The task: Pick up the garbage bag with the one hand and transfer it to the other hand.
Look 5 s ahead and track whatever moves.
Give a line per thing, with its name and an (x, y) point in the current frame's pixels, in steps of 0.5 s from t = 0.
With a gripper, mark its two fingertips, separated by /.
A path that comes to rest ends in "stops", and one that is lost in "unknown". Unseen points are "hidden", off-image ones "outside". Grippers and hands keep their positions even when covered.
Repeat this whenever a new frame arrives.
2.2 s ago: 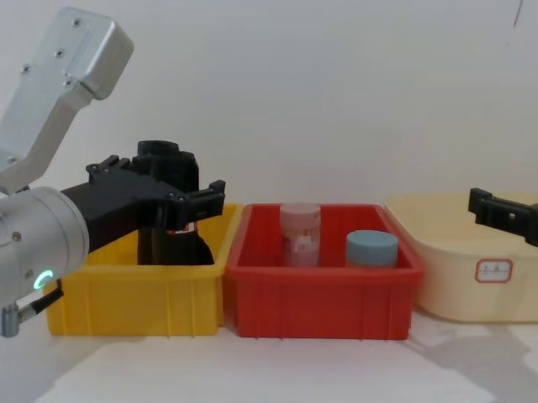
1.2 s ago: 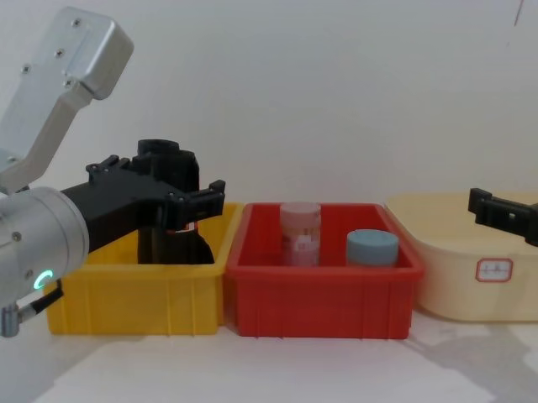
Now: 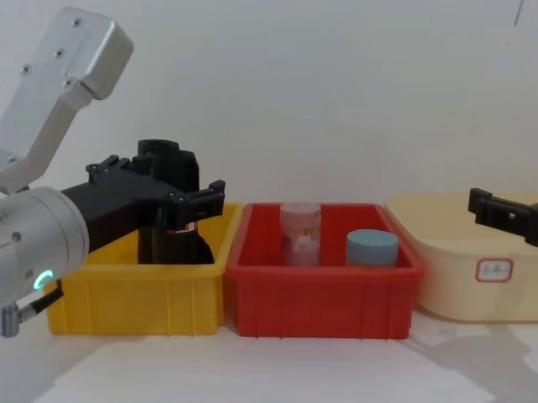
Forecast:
black garbage bag roll: (175, 233) (175, 233) (175, 233) (175, 233) (175, 233) (175, 233) (175, 233) (175, 233) (182, 231) (182, 171) (214, 103)
robot's left gripper: (155, 161)/(225, 188) (155, 161)/(225, 188) (154, 162)/(224, 189) (128, 160)/(202, 183) (93, 154)/(170, 169) (114, 151)/(187, 162) (136, 163)/(204, 171) (153, 177)/(215, 183) (173, 179)/(211, 182) (173, 121)/(205, 125) (212, 40)/(242, 46)

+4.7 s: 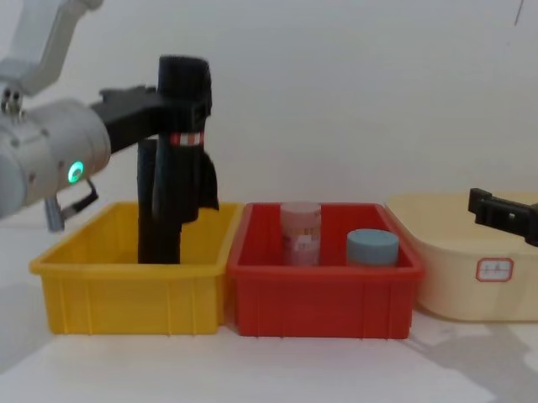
black garbage bag roll: (182, 139) (235, 79) (322, 69) (400, 76) (443, 89) (467, 96) (479, 100) (490, 102) stops
robot's left gripper: (181, 83)/(212, 88) (242, 20)/(271, 27) (328, 9)/(358, 13) (410, 19)/(440, 19) (446, 33)/(476, 30) (473, 42)/(505, 37) (484, 44)/(516, 38) (487, 45)/(520, 39) stops
robot's right gripper: (471, 192)/outside (471, 192)/outside (471, 192)/outside (471, 192)/outside (471, 192)/outside (471, 192)/outside (467, 170)/outside (457, 154)/(535, 132) (448, 155)/(522, 134) (442, 150)/(508, 132) (458, 145)/(494, 136)

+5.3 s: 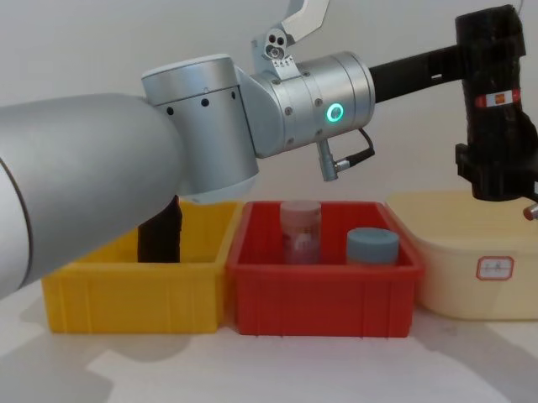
black garbage bag roll: (494, 103) (501, 105) (530, 109) hidden hidden hidden hidden hidden hidden hidden hidden
robot's left gripper: (485, 46)/(526, 38) (471, 49)/outside (470, 50)/outside (470, 49)/outside (467, 49)/outside (415, 27)/(487, 16) (333, 8)/(406, 1) (210, 9)/(287, 7) (65, 33)/(149, 33) outside/(56, 52) outside/(27, 56)
robot's right gripper: (459, 147)/(495, 137) (465, 147)/(500, 138) (498, 155)/(531, 151) outside outside outside (468, 132)/(529, 131) (408, 160)/(467, 156) (382, 176)/(442, 170) (353, 210)/(412, 191) (345, 242)/(402, 216)

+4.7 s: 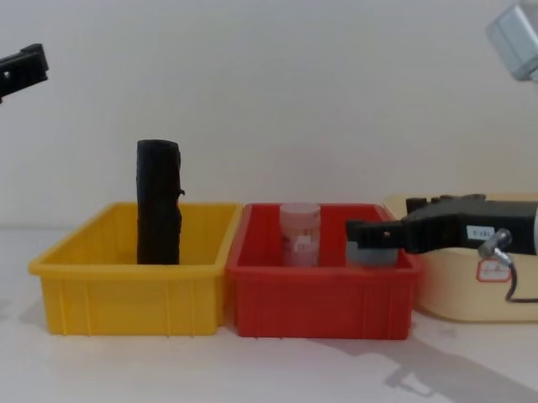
toothpick jar with blue lid: (372, 272) (372, 272) (372, 272) (371, 272) (370, 273) (368, 273) (370, 256) (394, 190) (427, 179) (455, 221) (472, 247)
robot's left gripper: outside/(40, 54) outside/(22, 57) outside/(17, 58) stops
robot's right gripper: (345, 226)/(403, 203) (349, 247)/(405, 221) (354, 245)/(410, 221) (349, 250)/(405, 226) (340, 255)/(396, 230) (342, 252)/(383, 234) (346, 241)/(384, 226) (372, 155)/(412, 148) (431, 97)/(474, 94) (447, 152)/(488, 145) (450, 199)/(506, 187)

